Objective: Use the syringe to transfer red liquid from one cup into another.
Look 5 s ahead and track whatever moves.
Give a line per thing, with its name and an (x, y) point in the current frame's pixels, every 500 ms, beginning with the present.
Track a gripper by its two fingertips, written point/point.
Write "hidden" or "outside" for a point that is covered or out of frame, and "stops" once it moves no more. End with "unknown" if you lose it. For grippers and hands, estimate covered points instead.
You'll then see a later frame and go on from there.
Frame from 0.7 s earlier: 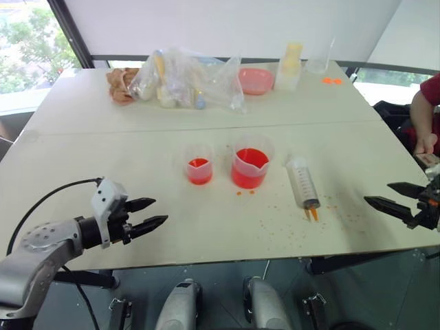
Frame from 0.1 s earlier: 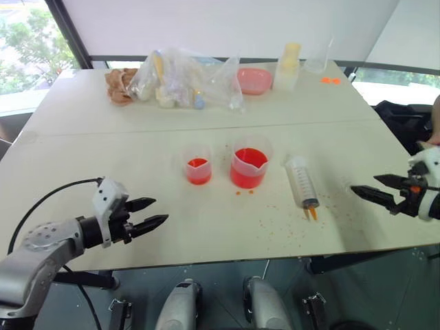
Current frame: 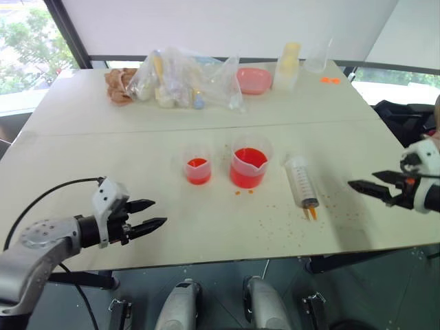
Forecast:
clear syringe with orange tip: (303, 184) (303, 184) (303, 183) (312, 140) (304, 56) (260, 98) (251, 113) (247, 121) (247, 123) (247, 119) (245, 117)
left gripper: (155, 202)/(167, 219) (165, 182)/(176, 201) (174, 167)/(185, 188) (175, 157)/(186, 177) (177, 111)/(189, 131) (205, 78)/(217, 102) (236, 59)/(248, 85) (249, 69)/(254, 85) (253, 80)/(252, 87) (252, 71)/(251, 78) (245, 54)/(251, 79)
right gripper: (347, 182)/(371, 174) (313, 182)/(327, 175) (287, 182)/(292, 176) (299, 135)/(311, 129) (292, 51)/(318, 44) (247, 103)/(270, 95) (239, 117)/(260, 110) (236, 124)/(256, 118) (235, 127)/(255, 121) (236, 124)/(255, 118) (234, 124)/(253, 117)

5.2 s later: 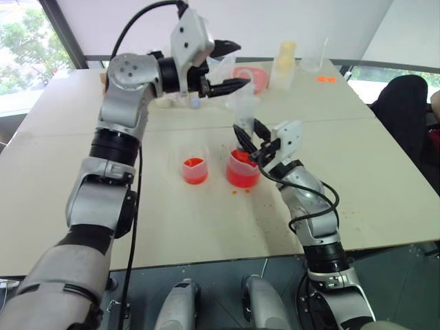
clear syringe with orange tip: (244, 117) (256, 107) (199, 65) (173, 102) (177, 108) (179, 108) (178, 108) (179, 120) (186, 117) (197, 81) (293, 97)
left gripper: (241, 47)/(251, 80) (171, 110)/(181, 132) (151, 131)/(166, 153) (139, 23)/(164, 47) (147, 43)/(171, 68) (170, 52)/(175, 65) (171, 56)/(175, 66) (170, 76)/(175, 83) (175, 80)/(184, 91) (156, 109)/(174, 130) (180, 158)/(192, 191)
right gripper: (233, 124)/(252, 118) (245, 114)/(265, 109) (185, 76)/(210, 70) (163, 114)/(185, 105) (167, 121)/(188, 112) (170, 119)/(191, 111) (169, 119)/(190, 110) (167, 124)/(188, 115) (173, 119)/(194, 111) (182, 81)/(206, 78) (281, 99)/(293, 97)

